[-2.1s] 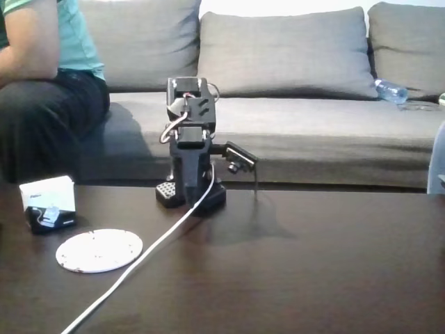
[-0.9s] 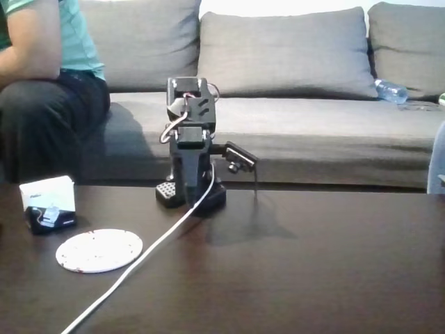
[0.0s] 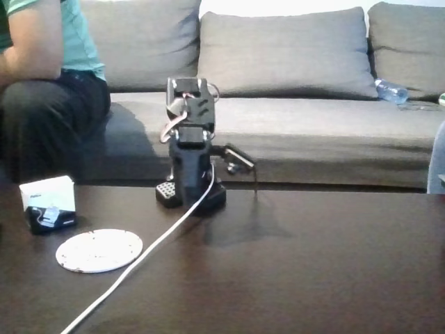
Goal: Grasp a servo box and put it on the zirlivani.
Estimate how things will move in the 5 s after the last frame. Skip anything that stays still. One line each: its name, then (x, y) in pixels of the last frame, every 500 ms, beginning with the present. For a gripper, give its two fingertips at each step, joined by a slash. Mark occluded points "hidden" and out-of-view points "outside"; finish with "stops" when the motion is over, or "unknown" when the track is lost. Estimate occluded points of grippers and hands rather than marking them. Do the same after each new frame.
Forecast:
gripper: (189, 209)/(189, 208) (178, 95)/(183, 87) (107, 124)/(112, 122) (59, 147)/(60, 152) (34, 150)/(47, 159) (34, 171)/(49, 180) (31, 181)/(45, 190) (27, 192)/(41, 203) (25, 202)/(38, 212) (25, 203)/(34, 210) (26, 203)/(34, 209)

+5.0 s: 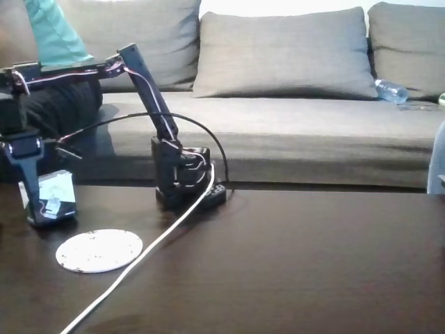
white and black servo box: (49, 199) (50, 180) (58, 170) (76, 178) (87, 199) (86, 216) (86, 224) (87, 228) stops
gripper: (25, 203)/(34, 210) (33, 178)/(42, 183) (30, 169)/(40, 175) (51, 180)/(64, 187) (59, 204)/(71, 212) (61, 220)/(73, 228) (60, 220)/(74, 230) (60, 211)/(76, 221) (87, 161)/(103, 166) (154, 157)/(156, 155) (189, 216)/(189, 216)

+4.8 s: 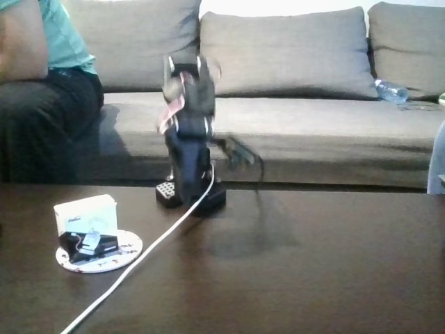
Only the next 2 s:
gripper: (186, 203)/(186, 203) (191, 214)/(191, 214) stops

